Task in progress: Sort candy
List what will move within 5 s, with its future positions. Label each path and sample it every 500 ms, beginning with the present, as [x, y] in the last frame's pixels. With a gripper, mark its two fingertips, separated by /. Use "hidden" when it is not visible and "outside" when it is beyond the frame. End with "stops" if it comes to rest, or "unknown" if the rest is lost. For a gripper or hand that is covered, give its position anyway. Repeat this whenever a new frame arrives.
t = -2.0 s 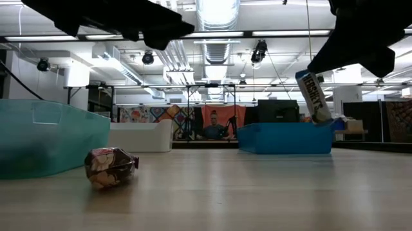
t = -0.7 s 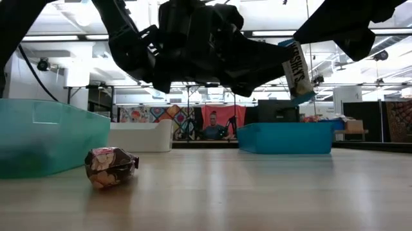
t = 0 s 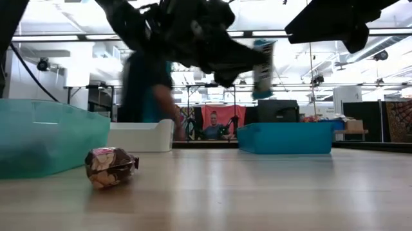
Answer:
white and blue Hershey's bar: [263, 69] [171, 87] [138, 111] hidden hidden hidden hidden hidden hidden hidden hidden
pink candy packet: hidden hidden hidden hidden hidden hidden hidden hidden hidden [330, 87] [248, 10]
robot's left gripper: [267, 61]/[267, 60] [176, 85]/[176, 85] [140, 108]/[141, 109] [141, 106]/[143, 107] [159, 70]/[159, 69] [156, 50]/[155, 48] [157, 53]/[157, 51] [161, 58]/[161, 57] [162, 58]/[161, 56] [163, 55]/[162, 53] [169, 13]/[164, 7]
robot's right gripper: [287, 34]/[289, 41] [276, 42]/[283, 52] [271, 57]/[279, 66] [271, 58]/[280, 69] [275, 82]/[284, 98] outside outside outside outside [294, 71]/[295, 71] outside

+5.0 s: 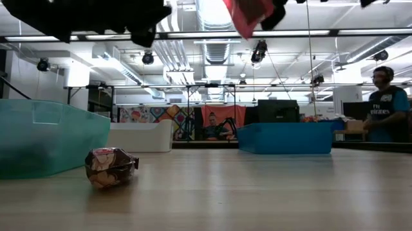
pink candy packet: [248, 10] [221, 11] [251, 51] [274, 103] hidden hidden hidden hidden hidden hidden hidden
brown wrapped candy: [111, 167] [111, 167] [111, 167] [111, 167] [111, 167] [111, 167] [111, 167] [111, 167] [114, 131] [118, 94] [121, 58]
robot's left gripper: [169, 13]/[164, 7] [200, 8]/outside [186, 84]/[181, 78] [175, 76]/[170, 71] [176, 75]/[172, 70] [162, 54]/[151, 45] [148, 23]/[127, 9] [134, 71]/[82, 55] [140, 160]/[95, 170] [121, 166]/[112, 168] [122, 60]/[122, 60]
robot's right gripper: outside outside [236, 38]/[236, 38] [275, 98]/[276, 98] [274, 114]/[282, 114] [248, 86]/[258, 91] [255, 42]/[262, 58] [255, 43]/[259, 67] [253, 12]/[255, 45] [242, 2]/[247, 33] [242, 5]/[247, 32]

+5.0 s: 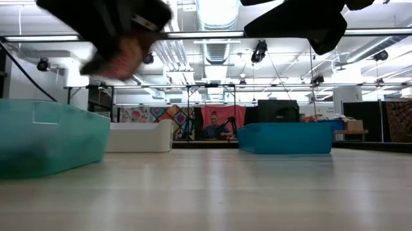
brown wrapped candy: [121, 58] [50, 80] hidden hidden hidden hidden hidden hidden hidden hidden hidden
robot's left gripper: [122, 60]/[122, 60] [59, 78]/[58, 78] [59, 94]/[51, 90] [82, 41]/[62, 31] [80, 48]/[60, 46] [87, 24]/[75, 21] [81, 35]/[70, 34] [81, 45]/[71, 44] [82, 43]/[71, 42] [85, 42]/[75, 40] [88, 34]/[78, 32]
robot's right gripper: [242, 5]/[247, 32] [242, 5]/[247, 32] outside/[244, 29] outside/[238, 3] [317, 53]/[340, 80] outside outside outside outside outside outside

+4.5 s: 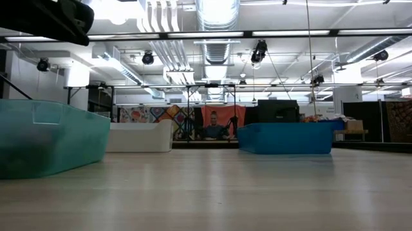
white and blue Hershey's bar: hidden hidden [282, 62] [189, 35] [160, 32] [158, 32] [156, 31] [149, 64] hidden hidden hidden
robot's left gripper: [85, 42]/[75, 40] [88, 34]/[78, 32] [101, 30]/[94, 28] outside outside [159, 14]/[151, 9] [153, 5]/[153, 5] [139, 62]/[139, 62] [140, 86]/[140, 86] [126, 41]/[126, 41] [105, 31]/[105, 31]
robot's right gripper: outside outside [303, 66]/[306, 69] [170, 41]/[171, 43] [153, 26]/[152, 27] [152, 24]/[152, 26] [155, 29]/[153, 38] [173, 65]/[178, 75] [183, 80]/[186, 88] [211, 80]/[206, 87] [264, 38]/[255, 45]

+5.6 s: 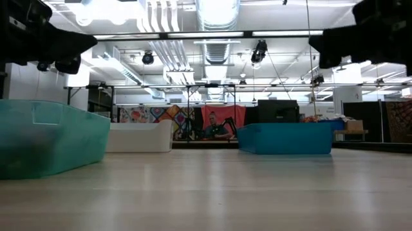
robot's left gripper: [94, 43]/[94, 43] [103, 57]/[103, 57] [103, 59]/[103, 59] stops
robot's right gripper: [319, 32]/[308, 39] [339, 35]/[325, 41] [353, 31]/[337, 35] [352, 51]/[336, 58] stops

